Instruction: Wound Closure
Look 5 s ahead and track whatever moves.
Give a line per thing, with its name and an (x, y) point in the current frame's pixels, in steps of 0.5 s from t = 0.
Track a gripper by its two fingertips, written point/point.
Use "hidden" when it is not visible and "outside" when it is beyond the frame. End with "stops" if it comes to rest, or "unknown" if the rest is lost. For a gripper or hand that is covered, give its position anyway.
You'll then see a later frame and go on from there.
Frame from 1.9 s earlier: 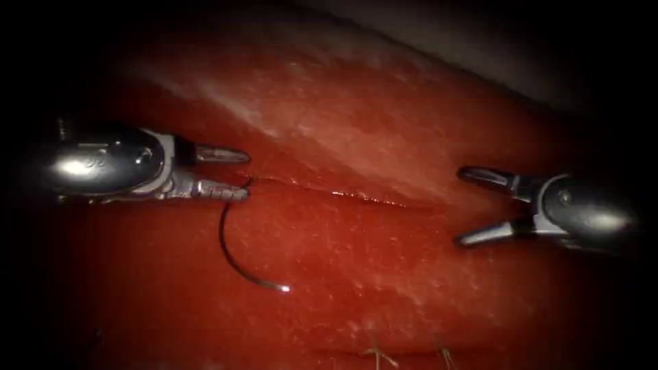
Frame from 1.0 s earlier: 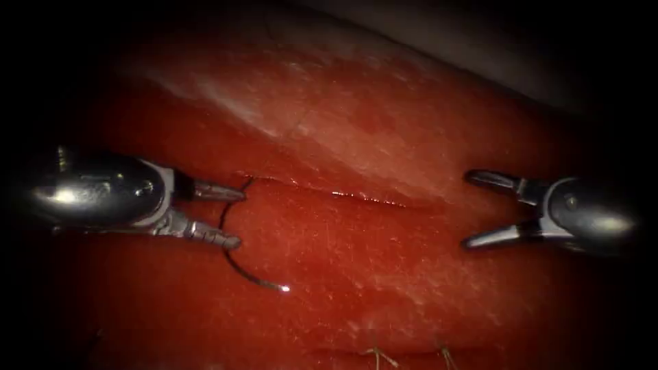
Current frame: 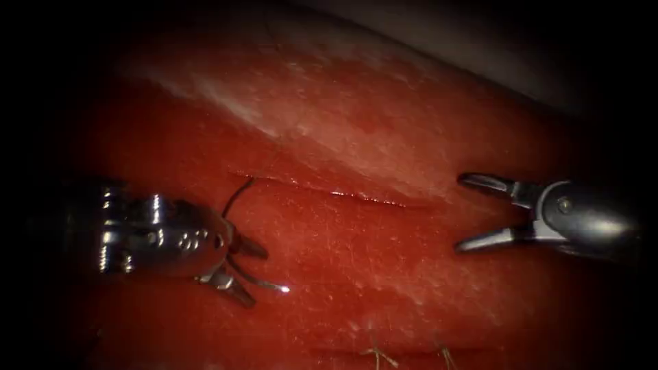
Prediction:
curved suture needle: (230, 241) (230, 241) (247, 191) (268, 166) (291, 174) (303, 182) (311, 189) (327, 190) (358, 182) (334, 150) (314, 129)
thin yellow suture thread: (299, 111) (299, 111) (305, 72) (323, 46) (352, 48) (370, 49) (381, 53) (397, 57) (423, 57) (374, 40) (335, 32)
left gripper: (267, 256)/(254, 304) (279, 280)/(270, 297) (287, 245)/(279, 259) (298, 232)/(291, 248) (310, 250)/(302, 265) (319, 265)/(310, 280) (324, 275)/(314, 291) (314, 272)/(298, 301) (280, 248)/(252, 309) (280, 185)/(267, 238) (276, 183)/(271, 224)
right gripper: (458, 179)/(454, 248) (453, 179)/(451, 248) (448, 180)/(446, 249) (422, 157)/(417, 212) (360, 136)/(357, 182) (309, 129)/(307, 167) (293, 137)/(291, 160) (301, 137)/(300, 151) (335, 123)/(334, 136) (314, 84)/(309, 99) (293, 63)/(288, 81)

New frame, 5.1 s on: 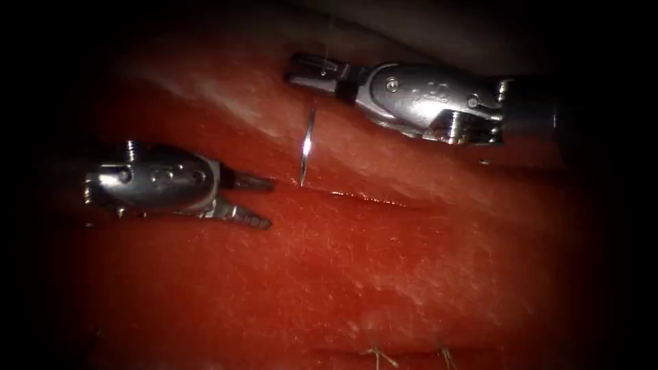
curved suture needle: (311, 125) (281, 111) (275, 121) (276, 127) (266, 157) (261, 177) (257, 182) (257, 197) (263, 182) (265, 158) (269, 147)
thin yellow suture thread: (329, 31) (309, 51) (282, 98) (275, 139) (253, 183) (251, 192) (252, 175) (259, 154) (261, 154) (263, 139) (271, 121)
left gripper: (275, 186)/(270, 225) (275, 200)/(273, 234) (271, 203)/(269, 235) (270, 207)/(268, 237) (264, 208)/(262, 237) stops
right gripper: (290, 60)/(285, 78) (255, 58)/(251, 78) (247, 68)/(243, 87) (248, 81)/(244, 100) (240, 117)/(237, 134) (236, 142)/(234, 159) (233, 147)/(229, 165) (235, 168)/(231, 187) (242, 156)/(240, 176) (243, 127)/(241, 148) (246, 114)/(242, 134)

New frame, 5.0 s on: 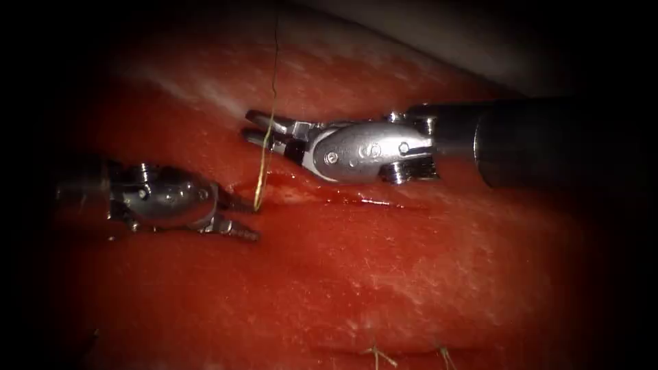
curved suture needle: (269, 147) (278, 143) (277, 133) (275, 126) (273, 121) (275, 119) (274, 123) (269, 134) (269, 144) (269, 153) (270, 161)
thin yellow suture thread: (271, 121) (300, 103) (317, 67) (305, 60) (302, 27) (299, 18) (296, 15) (300, 12) (306, 12) (312, 16) (317, 21)
right gripper: (246, 114)/(242, 134) (250, 113)/(246, 133) (252, 101)/(247, 119) (250, 91)/(245, 109) (250, 85)/(244, 100) (252, 80)/(246, 95) (251, 79)/(246, 94) (247, 86)/(241, 100) (244, 99)/(238, 112) (249, 112)/(245, 128) (261, 125)/(257, 146)

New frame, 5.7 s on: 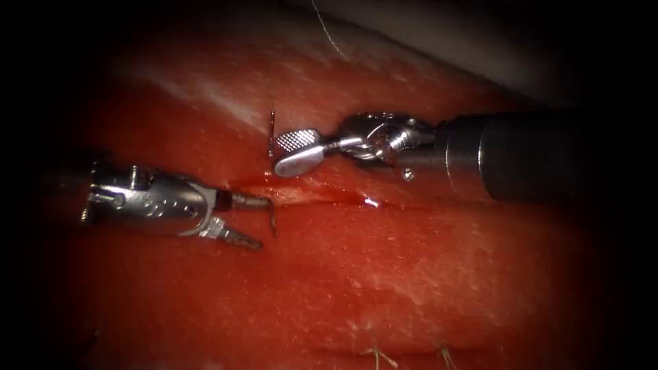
curved suture needle: (271, 173) (267, 174) (262, 175) (254, 207) (254, 175) (262, 118) (268, 131) (270, 133) (268, 131) (272, 135) (272, 139)
thin yellow suture thread: (324, 29) (316, 53) (308, 77) (292, 104) (279, 125) (300, 120) (317, 90) stops
left gripper: (272, 203)/(262, 247) (278, 204)/(272, 234) (284, 204)/(282, 221) (270, 223)/(269, 236) (253, 199)/(250, 217) (253, 157)/(251, 179) (264, 174)/(262, 194) (267, 177)/(264, 198) (266, 174)/(263, 194) (270, 180)/(267, 201) (270, 184)/(267, 206)
right gripper: (277, 142)/(275, 171) (280, 140)/(278, 169) (284, 138)/(281, 168) (287, 141)/(284, 170) (293, 146)/(290, 177) (294, 140)/(290, 170) (291, 120)/(287, 147) (285, 112)/(283, 119) (269, 124)/(267, 129) (256, 126)/(254, 131) (247, 116)/(245, 120)

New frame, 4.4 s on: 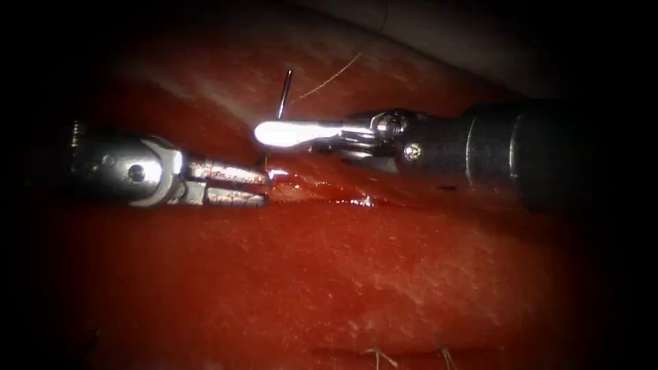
curved suture needle: (272, 135) (272, 138) (275, 147) (285, 164) (294, 178) (295, 185) (296, 187) (293, 154) (288, 157) (283, 159) (279, 162)
left gripper: (269, 180)/(266, 200) (271, 183)/(268, 204) (261, 161)/(257, 203) (247, 140)/(242, 194) (251, 171)/(245, 195) (270, 191)/(267, 199) (277, 195)/(272, 201) (264, 197)/(260, 203) (258, 209)/(254, 216) (253, 220)/(248, 228) (250, 232)/(245, 240)
right gripper: (257, 128)/(255, 134) (249, 117)/(247, 121) (246, 118)/(244, 123) (258, 129)/(257, 137) (267, 135)/(266, 147) (269, 133)/(267, 149) (269, 135)/(266, 149) (268, 104)/(266, 119) (262, 108)/(260, 124) (256, 112)/(253, 128) (251, 116)/(248, 133)

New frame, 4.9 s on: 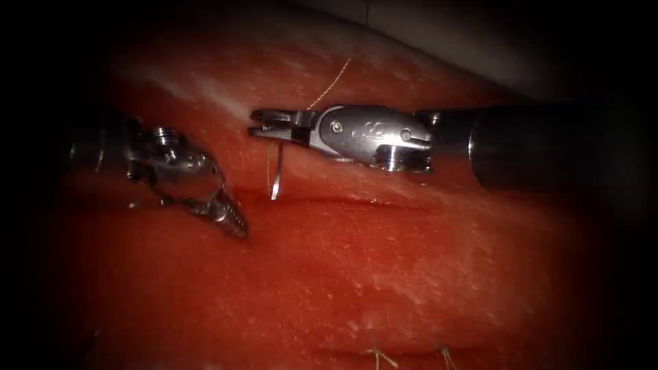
curved suture needle: (280, 161) (278, 166) (276, 168) (275, 169) (271, 172) (267, 177) (268, 179) (269, 181) (265, 187) (265, 190) (276, 182)
thin yellow suture thread: (321, 97) (330, 105) (333, 109) (331, 109) (330, 109) (325, 113) (322, 114) (320, 115) (319, 113) (321, 111) (326, 109)
left gripper: (248, 229)/(244, 237) (257, 242)/(252, 251) (261, 250)/(256, 259) (255, 251)/(251, 260) (250, 252)/(246, 261) (247, 255)/(243, 264) (247, 258)/(243, 266) (248, 260)/(243, 269) (248, 255)/(243, 264) (242, 240)/(236, 253) (244, 204)/(236, 232)
right gripper: (251, 115)/(248, 132) (252, 121)/(249, 138) (249, 122)/(247, 139) (249, 122)/(246, 138) (246, 123)/(243, 139) (242, 127)/(240, 142) (243, 133)/(240, 147) (244, 140)/(241, 151) (237, 159)/(235, 167) (258, 167)/(258, 180) (319, 172)/(322, 209)

